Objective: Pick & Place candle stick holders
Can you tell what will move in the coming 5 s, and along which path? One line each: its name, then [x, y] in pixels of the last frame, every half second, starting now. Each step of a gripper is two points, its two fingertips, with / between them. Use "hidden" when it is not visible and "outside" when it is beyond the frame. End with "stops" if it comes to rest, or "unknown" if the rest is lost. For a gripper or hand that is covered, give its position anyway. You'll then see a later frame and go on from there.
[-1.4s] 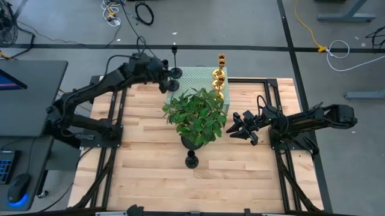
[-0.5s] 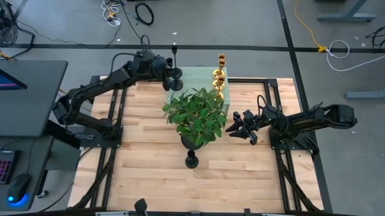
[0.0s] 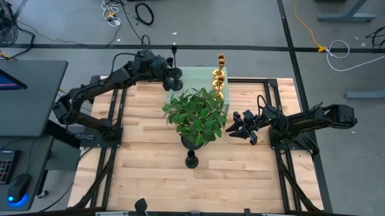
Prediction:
robot's left gripper: [175, 72]/[175, 73] [175, 72]/[176, 74] [174, 71]/[177, 75] [172, 74]/[175, 79] [160, 76]/[164, 81] [157, 112]/[159, 117] [162, 139]/[161, 146] [166, 150]/[165, 158] [176, 156]/[176, 163] [184, 156]/[184, 163] [191, 153]/[192, 161]

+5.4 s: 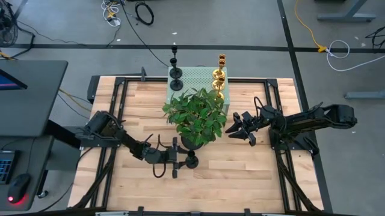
short black candlestick holder: [192, 160] [192, 160] [192, 160] [192, 160] [192, 160] [191, 160] [182, 155] [167, 142] [160, 126] [158, 115] [163, 104]
robot's left gripper: [193, 154]/[194, 161] [195, 154]/[195, 161] [195, 154]/[195, 161] [195, 155]/[195, 160] [195, 156]/[195, 158] [194, 158]/[194, 158] [185, 155]/[185, 156] [167, 138]/[167, 138] [158, 121]/[158, 121] [157, 110]/[157, 110] [165, 100]/[166, 100]

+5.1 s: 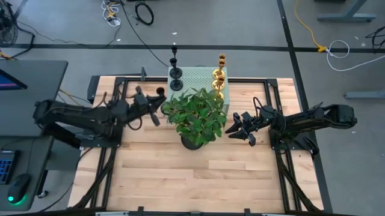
short black candlestick holder: [164, 101] [167, 93] [172, 87] [175, 87] stops
robot's left gripper: [166, 97]/[166, 97] [168, 86]/[169, 86] [174, 82]/[174, 82] [178, 80]/[178, 80] [179, 82]/[179, 82] [179, 81]/[179, 83] [178, 81]/[180, 85] [177, 81]/[180, 88] [169, 84]/[172, 91] [162, 100]/[165, 106] [161, 113]/[163, 121]

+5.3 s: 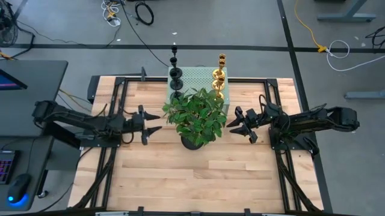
robot's left gripper: [161, 118]/[162, 126] [157, 115]/[159, 123] [153, 116]/[154, 124] [150, 115]/[151, 123] [148, 113]/[149, 122] [148, 114]/[149, 123] [150, 120]/[150, 129] stops
robot's right gripper: [229, 131]/[226, 127] [238, 128]/[236, 123] [245, 129]/[242, 125] [243, 137]/[241, 132] [255, 136]/[252, 130] [248, 134]/[246, 129] [243, 132]/[243, 128] stops

